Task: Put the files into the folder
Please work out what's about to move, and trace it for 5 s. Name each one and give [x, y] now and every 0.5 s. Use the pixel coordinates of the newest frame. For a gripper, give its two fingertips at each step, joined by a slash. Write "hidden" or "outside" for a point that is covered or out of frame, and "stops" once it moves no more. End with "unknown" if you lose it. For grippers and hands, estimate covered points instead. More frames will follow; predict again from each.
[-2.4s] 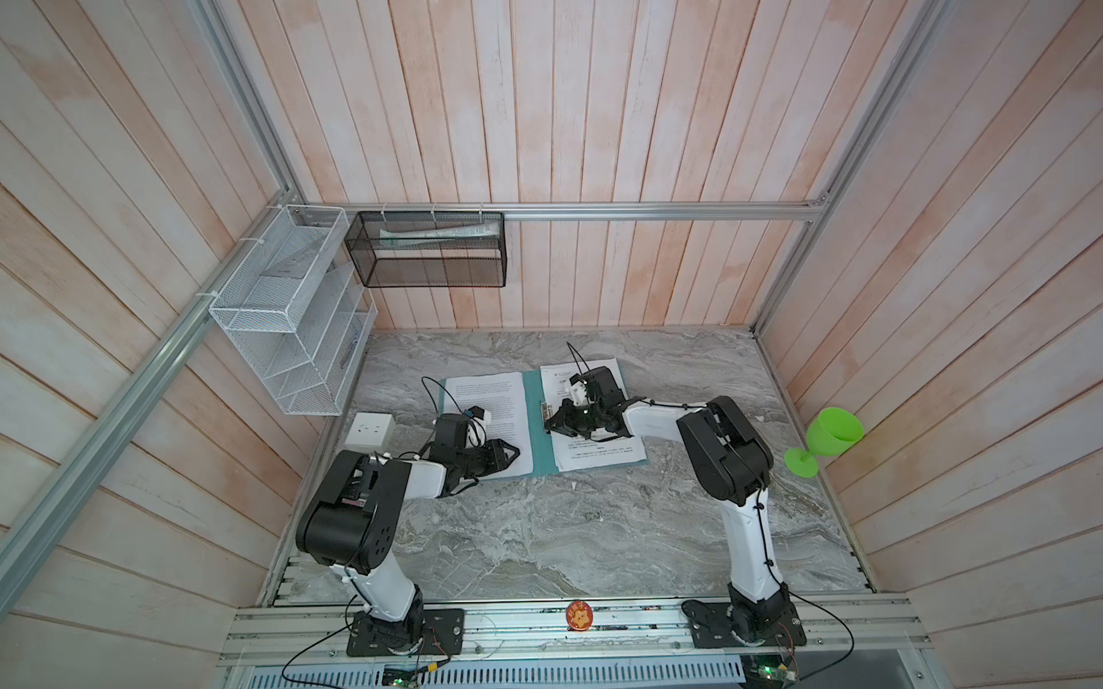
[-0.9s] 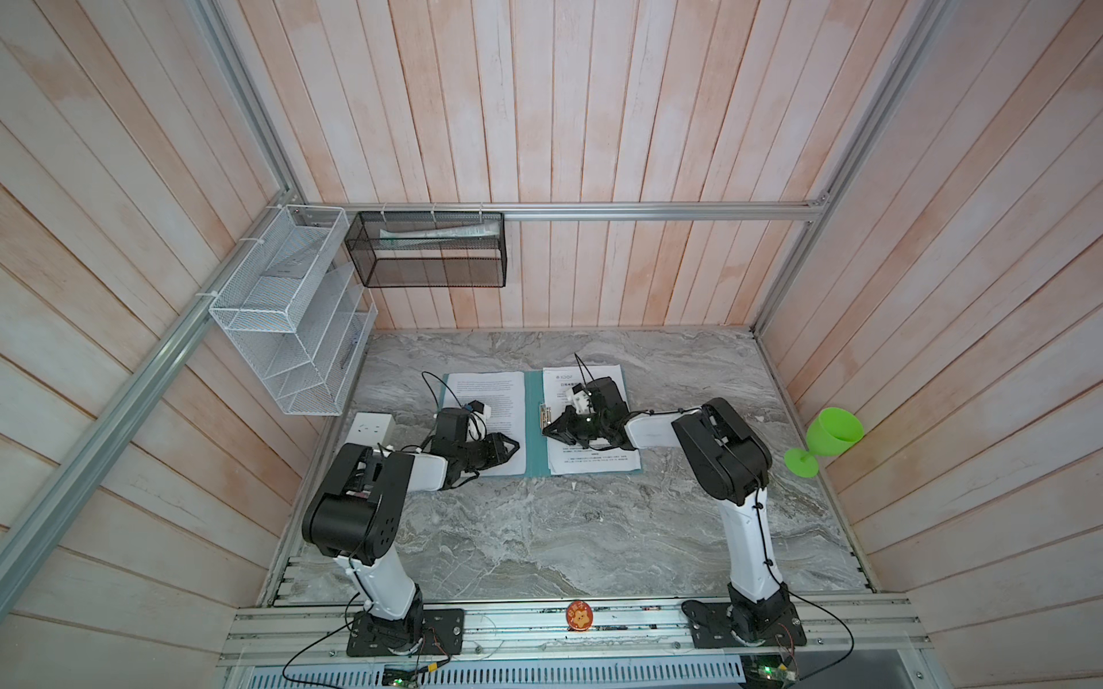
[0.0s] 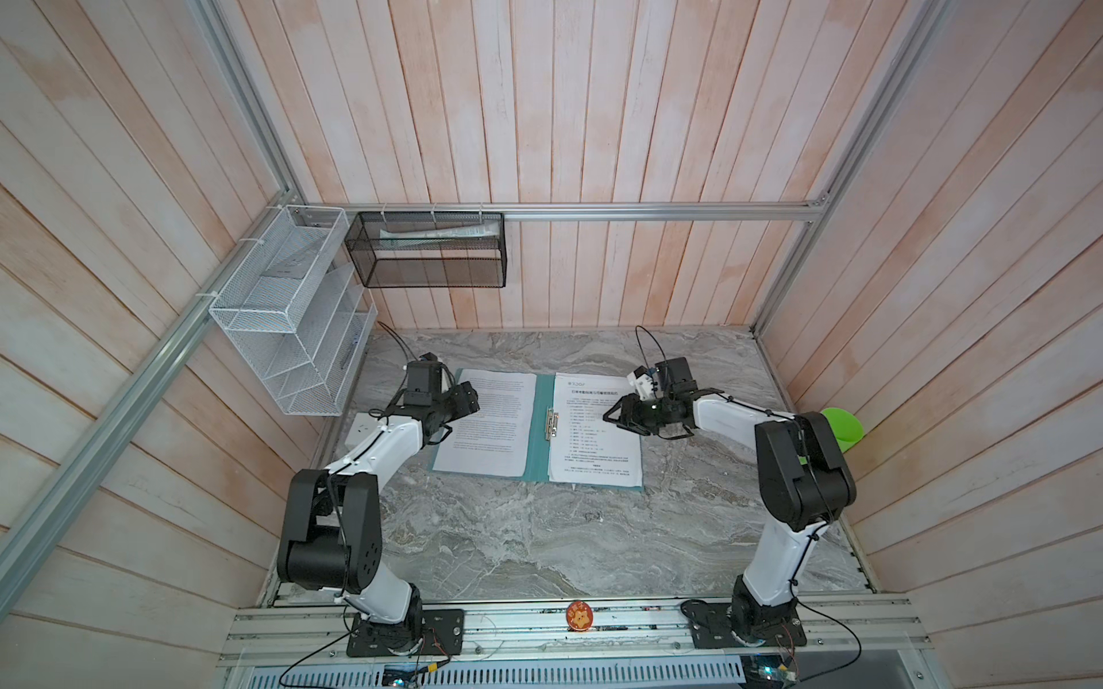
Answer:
teal folder with papers: [539, 427] [539, 427] [551, 425] [565, 425] stops
robot's left gripper: [448, 406]/[476, 395] [426, 439]/[453, 423] [448, 437]/[469, 423] [468, 447]/[486, 436] [458, 436]/[477, 424] [459, 444]/[478, 431] [459, 445]/[478, 432] [459, 447]/[478, 434] [455, 464]/[474, 450] [464, 465]/[479, 453] [469, 453]/[481, 443]
robot's right gripper: [604, 417]/[615, 423] [627, 427]/[644, 435] [635, 417]/[651, 425] [640, 385]/[655, 389] [581, 392]/[589, 392] [565, 409]/[571, 408] [568, 417]/[574, 416] stops

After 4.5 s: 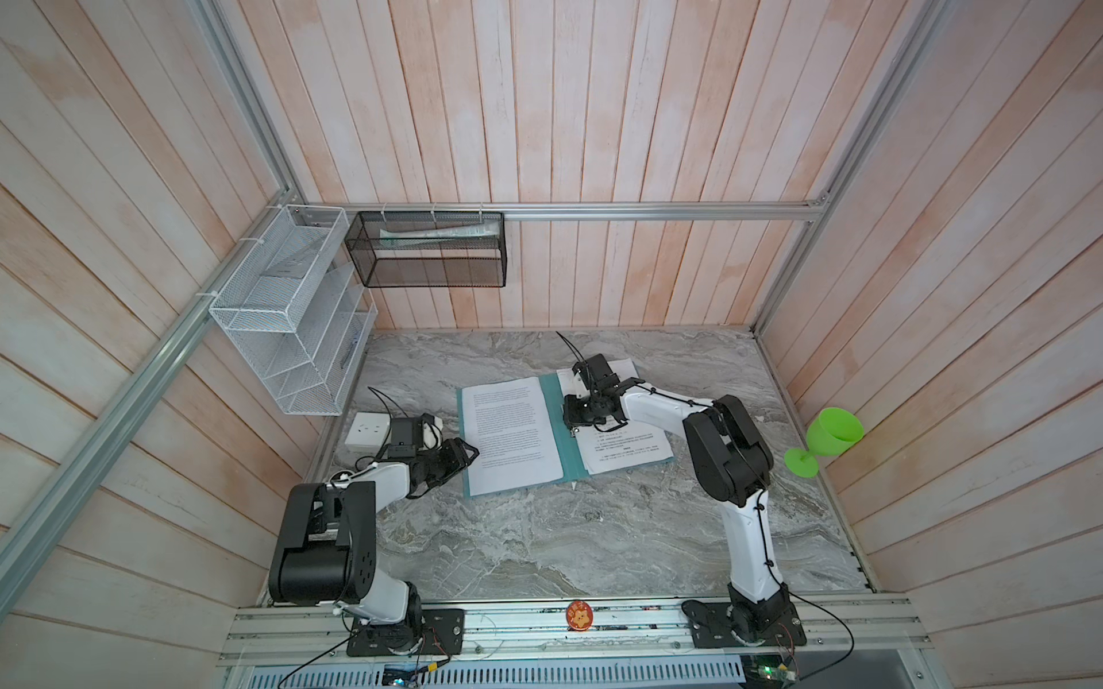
teal folder with papers: [562, 425] [564, 422] [557, 424] [563, 430] [571, 434] [587, 436] [617, 439] [614, 439] [614, 441] stops
robot's left gripper: [464, 465]/[479, 453] [469, 453]/[481, 443] [482, 434]/[491, 425] [501, 403]/[513, 396] [527, 403]/[539, 395] [553, 400]/[566, 393] [558, 397]/[572, 391] [565, 401]/[579, 394] [564, 403]/[579, 397] [555, 417]/[571, 411] [544, 426]/[562, 421]
robot's right gripper: [564, 419]/[565, 419] [565, 418]/[566, 418] [557, 424]/[557, 424] [550, 431]/[551, 432] [541, 438]/[542, 438] [548, 438]/[552, 441] [590, 430]/[594, 433] [583, 419]/[596, 426] [649, 407]/[666, 415] [673, 425]/[689, 435] [640, 430]/[653, 438]

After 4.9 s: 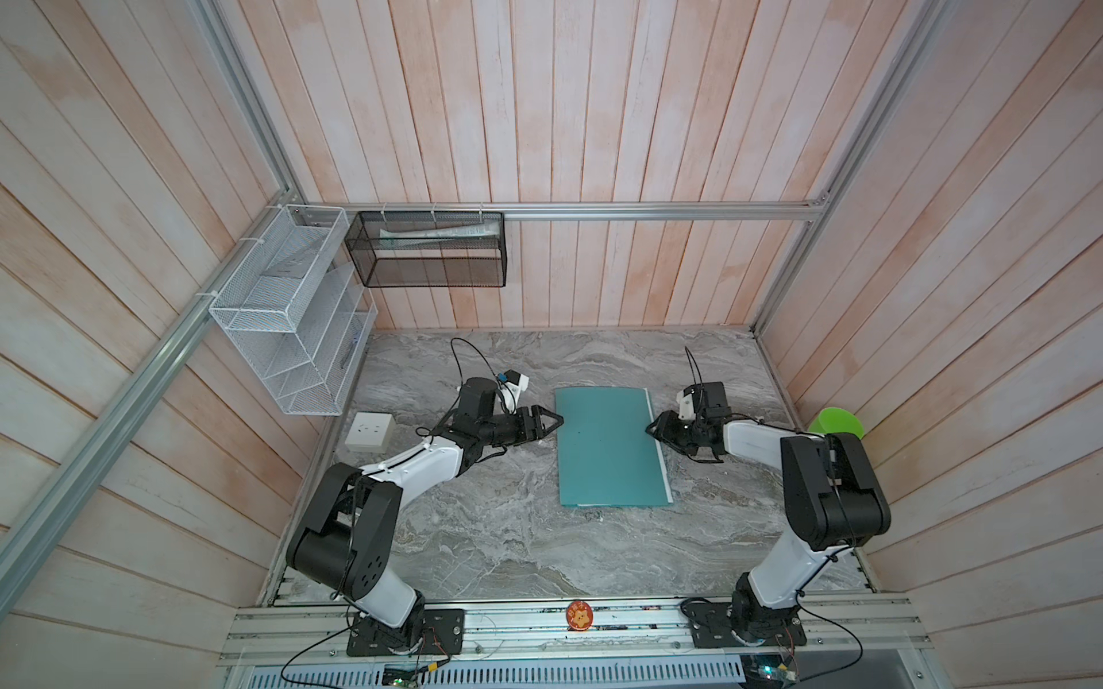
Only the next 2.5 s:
teal folder with papers: [610, 446] [595, 447] stops
robot's left gripper: [545, 426]/[562, 421] [509, 417]/[539, 409] [420, 412]/[463, 410] [392, 424]/[434, 416] stops
robot's right gripper: [648, 431]/[661, 439] [643, 418]/[656, 427] [656, 393]/[688, 401] [694, 408]/[736, 413] [708, 434]/[750, 441] [719, 415]/[760, 426]

